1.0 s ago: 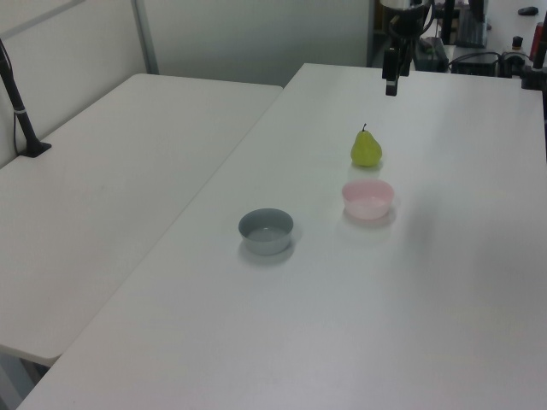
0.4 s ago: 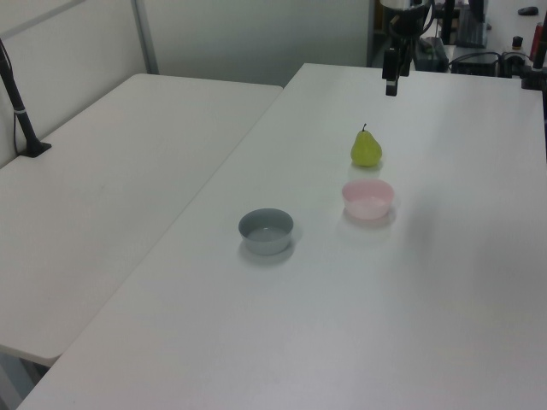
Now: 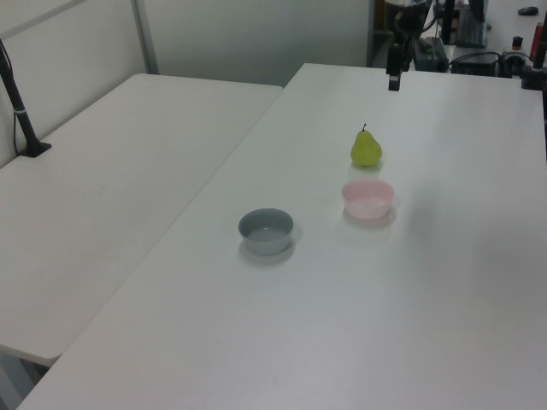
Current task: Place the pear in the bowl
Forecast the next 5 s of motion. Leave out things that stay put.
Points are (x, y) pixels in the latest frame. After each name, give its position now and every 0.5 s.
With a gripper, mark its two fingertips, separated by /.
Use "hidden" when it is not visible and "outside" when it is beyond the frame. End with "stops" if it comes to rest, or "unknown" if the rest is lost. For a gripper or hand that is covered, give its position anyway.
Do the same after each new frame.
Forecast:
green pear: (366, 149) (366, 149) (366, 149) (366, 149) (365, 148) (367, 133) (375, 105) (374, 135) (373, 168) (373, 179) (375, 190)
gripper: (403, 71)/(394, 89) (395, 78)/(388, 95) (381, 108)/(373, 126) (369, 131)/(363, 149) (365, 142)/(360, 155) (365, 128)/(360, 141) (378, 89)/(373, 101) (372, 129)/(370, 142) (369, 159)/(368, 173) (368, 170)/(367, 185) (366, 171)/(364, 191)

